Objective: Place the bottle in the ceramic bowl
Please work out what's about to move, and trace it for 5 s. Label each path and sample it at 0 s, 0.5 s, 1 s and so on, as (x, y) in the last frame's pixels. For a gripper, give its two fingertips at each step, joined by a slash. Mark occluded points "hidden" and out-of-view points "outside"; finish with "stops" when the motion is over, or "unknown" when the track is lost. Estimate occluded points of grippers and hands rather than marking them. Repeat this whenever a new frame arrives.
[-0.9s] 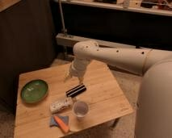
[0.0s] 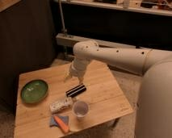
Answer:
robot's right gripper: (64, 80)/(80, 82) (64, 80)/(80, 82) (64, 80)/(80, 82) (64, 80)/(80, 82) (59, 85)/(74, 81) (54, 91)/(66, 82) (49, 88)/(61, 79) (42, 90)/(46, 77) (41, 90)/(44, 77) (45, 101)/(47, 84) (49, 104)/(51, 86)

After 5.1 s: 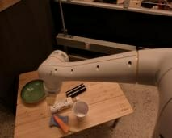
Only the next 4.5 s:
white patterned bottle: (63, 105) (63, 105) (63, 105) (63, 105) (62, 105) (60, 104) (53, 100) (40, 91) (32, 87) (28, 89)
robot's right gripper: (49, 105)/(51, 86) (55, 108)/(53, 92) (56, 109)/(52, 94) (60, 110)/(55, 97) (61, 111)/(57, 100) (57, 108)/(56, 107) (51, 100)/(51, 99) (37, 88)/(37, 87) (25, 91)/(22, 84) (27, 96)/(20, 81)

